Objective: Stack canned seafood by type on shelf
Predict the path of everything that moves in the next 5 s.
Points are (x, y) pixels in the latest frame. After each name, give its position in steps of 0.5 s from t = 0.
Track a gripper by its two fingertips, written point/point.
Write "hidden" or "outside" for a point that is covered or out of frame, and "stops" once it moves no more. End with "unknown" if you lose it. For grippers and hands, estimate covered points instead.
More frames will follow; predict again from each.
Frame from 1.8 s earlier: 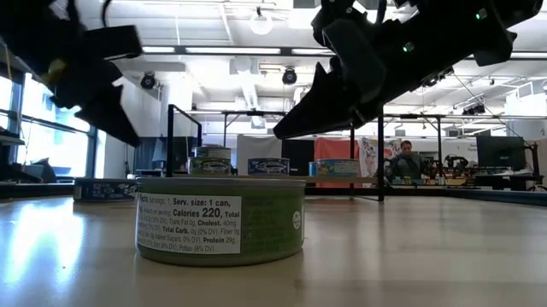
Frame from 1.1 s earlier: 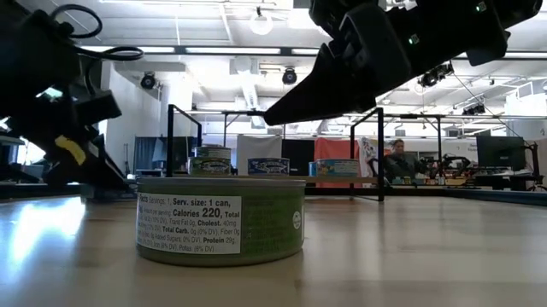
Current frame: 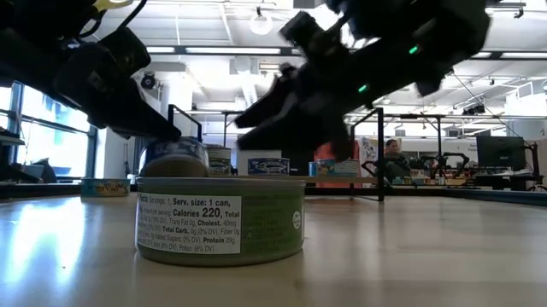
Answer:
dark blue seafood can: (174, 165) (174, 165) (230, 134) (253, 132) (265, 140) (271, 146) (270, 149) (270, 151) stops
robot's left gripper: (179, 136)/(179, 136) (180, 135)/(180, 135) (175, 122)/(174, 122) (173, 136)/(173, 135) (179, 145)/(179, 145) (180, 143)/(180, 143) (180, 143)/(180, 143) (180, 143)/(181, 143) (180, 143)/(181, 143) (178, 142)/(178, 142) (180, 138)/(180, 138)
robot's right gripper: (241, 142)/(238, 124) (184, 174)/(190, 151) (233, 158)/(232, 148) (268, 112)/(268, 104) (272, 147)/(272, 140) (274, 149)/(275, 133) (284, 154)/(283, 141) (283, 157)/(282, 142) (280, 146)/(281, 132) (316, 113)/(308, 113) outside

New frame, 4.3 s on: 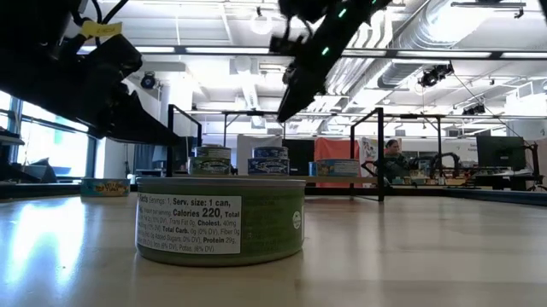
dark blue seafood can: hidden hidden hidden (335, 199) (290, 195) (308, 196) (311, 197) (297, 197) (297, 197) (287, 185) (270, 164)
robot's left gripper: (179, 143)/(179, 143) (178, 141)/(178, 141) (183, 132)/(183, 131) (189, 122)/(189, 122) (275, 141)/(275, 141) (307, 170)/(307, 170) (277, 193)/(277, 193) (207, 175)/(207, 175) (288, 134)/(288, 135) (287, 187)/(286, 191) (273, 146)/(273, 146)
robot's right gripper: (279, 122)/(279, 115) outside/(526, 117) outside (300, 127)/(301, 127) (375, 191)/(375, 191) (352, 194)/(352, 194) (337, 209)/(337, 209) (347, 215)/(347, 215) (357, 217)/(357, 217) (359, 174)/(359, 174) (334, 142)/(327, 136)

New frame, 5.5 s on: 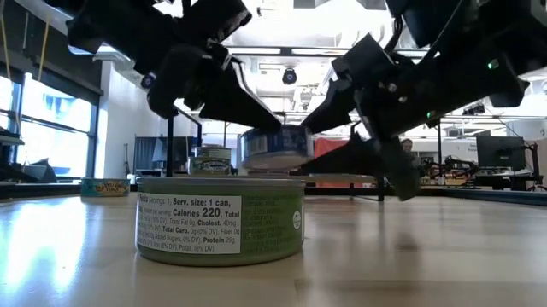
robot's left gripper: (278, 126)/(278, 126) (276, 103)/(276, 103) (183, 96)/(182, 97) (162, 75)/(162, 76) (164, 71)/(164, 71) (162, 72)/(161, 72) outside (58, 121)/(58, 121) outside (129, 145)/(129, 145) outside
robot's right gripper: (303, 169)/(294, 137) (287, 151)/(284, 137) (266, 116)/(266, 105) (280, 141)/(279, 133) (278, 149)/(276, 135) (237, 125)/(240, 128) (323, 153)/(310, 153) (376, 137)/(370, 134) (334, 141)/(331, 137) (324, 143)/(322, 140) (322, 142)/(320, 139)

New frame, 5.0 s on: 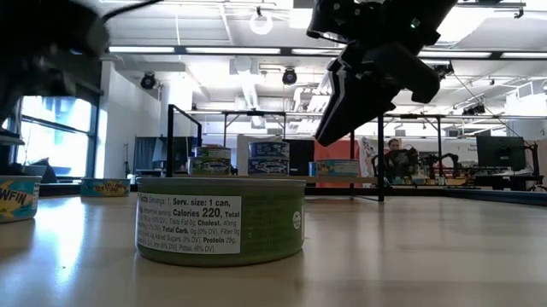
teal yellowfin tuna can: (3, 199) hidden hidden hidden hidden (291, 162) (306, 134) (319, 107) (323, 147) (323, 150) (323, 154)
robot's left gripper: outside (179, 121)/(179, 121) (178, 165)/(157, 173) (219, 184)/(218, 184) (272, 145)/(272, 145) (293, 128)/(293, 128) (233, 136)/(233, 135) (203, 148)/(203, 148) (186, 152)/(186, 152) (190, 149)/(190, 149) (190, 148)/(190, 148)
robot's right gripper: (322, 142)/(320, 139) (322, 142)/(319, 139) (269, 121)/(269, 120) (304, 144)/(304, 142) (313, 143)/(308, 137) (297, 167)/(292, 149) (324, 139)/(323, 130) (324, 117)/(322, 110) (322, 151)/(319, 143) (328, 157)/(323, 143) (328, 143)/(322, 130)

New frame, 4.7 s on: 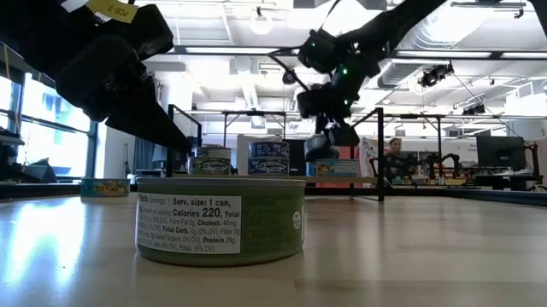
teal yellowfin tuna can: (105, 188) (105, 188) (105, 188) (105, 188) (117, 188) (136, 190) hidden (316, 197) (321, 197) (335, 184) (344, 167)
robot's left gripper: (190, 148)/(190, 148) (187, 150)/(187, 150) (120, 124)/(120, 124) (105, 173)/(105, 173) (105, 182)/(105, 182) (119, 196)/(119, 196) (220, 200)/(220, 200) (300, 138)/(300, 138) (295, 190)/(289, 200) (335, 157)/(335, 158) (352, 135)/(352, 135)
robot's right gripper: (323, 148)/(318, 135) (319, 139)/(317, 128) (261, 99)/(260, 104) (296, 114)/(302, 117) (292, 119)/(299, 120) (329, 24)/(321, 37) (338, 5)/(330, 22) (358, 76)/(350, 84) (400, 112)/(388, 109) (389, 155)/(369, 131) (353, 188)/(344, 160)

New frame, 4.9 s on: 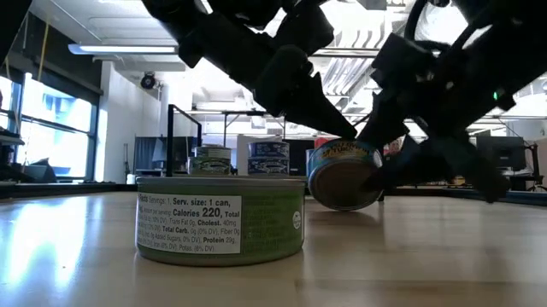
teal yellowfin tuna can: (345, 174) (337, 139) (329, 104) (332, 125) (336, 146) (337, 151) stops
green seafood can: (220, 221) (220, 221) (220, 221) (220, 221) (220, 221) (220, 221) (220, 221) (224, 220) (194, 207) (178, 199) (194, 189)
robot's left gripper: (352, 135)/(352, 135) (301, 129)/(301, 129) (243, 133)/(243, 133) (231, 136)/(231, 136) (231, 136)/(231, 136) (231, 136)/(231, 136) (168, 136)/(168, 136) (209, 144)/(209, 144) (204, 159)/(204, 159) (199, 151)/(192, 155) (204, 186)/(203, 187)
robot's right gripper: (362, 185)/(349, 158) (365, 173)/(361, 161) (329, 106)/(328, 96) (334, 140)/(332, 132) (336, 149)/(330, 133) (327, 139)/(324, 129) (328, 90)/(313, 110) (344, 94)/(345, 111) (339, 108)/(341, 122) (338, 116)/(341, 127) (354, 82)/(335, 98)

